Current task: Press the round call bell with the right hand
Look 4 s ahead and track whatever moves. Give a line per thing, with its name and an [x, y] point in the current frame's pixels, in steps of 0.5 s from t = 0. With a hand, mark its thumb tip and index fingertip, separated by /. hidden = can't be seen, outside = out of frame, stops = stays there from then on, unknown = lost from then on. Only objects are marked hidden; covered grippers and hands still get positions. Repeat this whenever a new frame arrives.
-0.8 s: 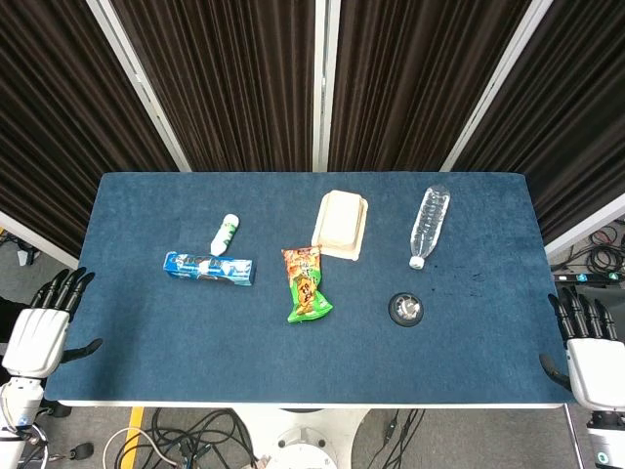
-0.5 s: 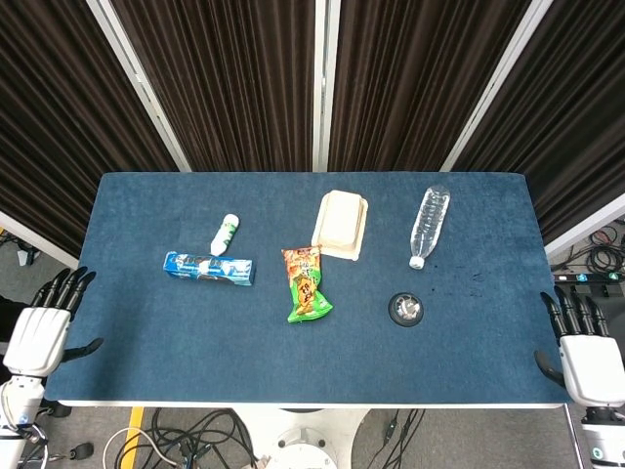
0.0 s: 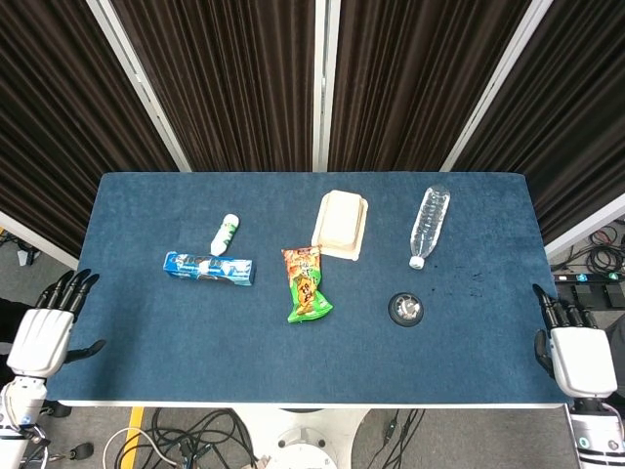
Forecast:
left robot hand: [104, 342]/[99, 276] [103, 342]/[97, 276] [94, 342]/[86, 276] [92, 341]/[83, 274] [87, 341]/[77, 275] [86, 341]/[75, 274] [85, 341]/[73, 274] [90, 342]/[81, 275] [102, 340]/[95, 274]
right robot hand: [540, 331]/[534, 285] [495, 338]/[478, 292] [450, 339]/[431, 302] [437, 334]/[418, 299] [431, 336]/[410, 303] [431, 336]/[410, 303] [432, 334]/[408, 298] [492, 325]/[476, 277] [562, 340]/[566, 291]

